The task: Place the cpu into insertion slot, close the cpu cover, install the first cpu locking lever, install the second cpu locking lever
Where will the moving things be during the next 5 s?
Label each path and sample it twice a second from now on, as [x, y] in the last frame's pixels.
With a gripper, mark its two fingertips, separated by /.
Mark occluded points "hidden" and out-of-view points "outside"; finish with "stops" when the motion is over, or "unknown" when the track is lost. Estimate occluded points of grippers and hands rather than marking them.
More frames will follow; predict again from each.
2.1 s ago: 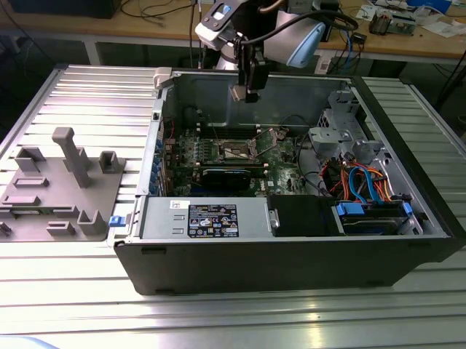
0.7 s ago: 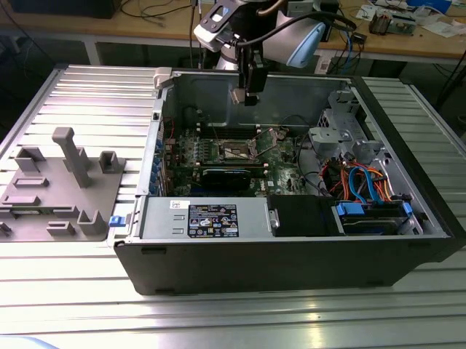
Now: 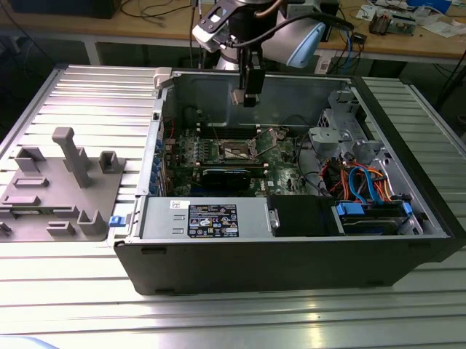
square silver CPU: [246, 97] [246, 97] [246, 99] [246, 102] [246, 104] [244, 106] [243, 107] [243, 108] [243, 108] [243, 110] [243, 113]
gripper: [248, 106]/[245, 92] [248, 106]/[245, 93] [247, 108]/[245, 94] [247, 111]/[245, 97] [247, 113]/[245, 100] [245, 115]/[243, 102] [244, 116]/[242, 103] [244, 116]/[242, 103] [244, 116]/[242, 103] [244, 118]/[242, 105] [245, 121]/[243, 108]

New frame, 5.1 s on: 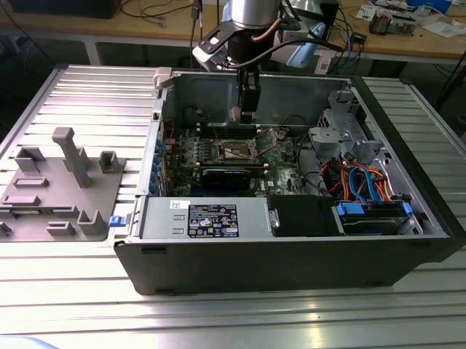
square silver CPU: [243, 113] [243, 115] [243, 117] [243, 119] [243, 119] [243, 120] [243, 121] [243, 123] stops
gripper: [245, 122]/[243, 109] [244, 125]/[243, 112] [244, 127]/[243, 114] [244, 128]/[243, 115] [244, 128]/[243, 115] [245, 129]/[243, 116] [245, 129]/[243, 116] [245, 131]/[243, 118] stops

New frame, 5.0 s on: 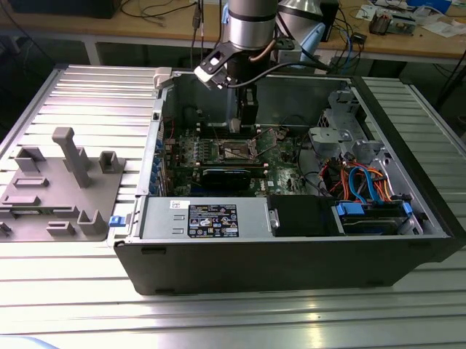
square silver CPU: [242, 126] [242, 129] [241, 131] [241, 132] [240, 134] [240, 135] [240, 135] [240, 136] [240, 138] [239, 139] [238, 142]
gripper: [244, 133]/[242, 120] [243, 137]/[241, 124] [242, 139]/[240, 126] [242, 141]/[240, 128] [242, 143]/[240, 130] [242, 143]/[240, 130] [242, 143]/[240, 130] [242, 143]/[240, 130] [241, 145]/[240, 132] [241, 148]/[239, 135] [240, 151]/[238, 138]

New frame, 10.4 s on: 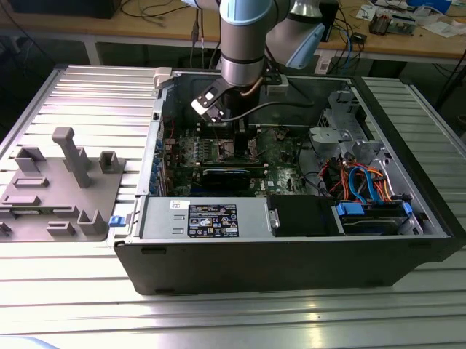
gripper: [238, 156]/[237, 140] [239, 154]/[237, 138] [238, 151]/[237, 140] [238, 147]/[238, 144] stops

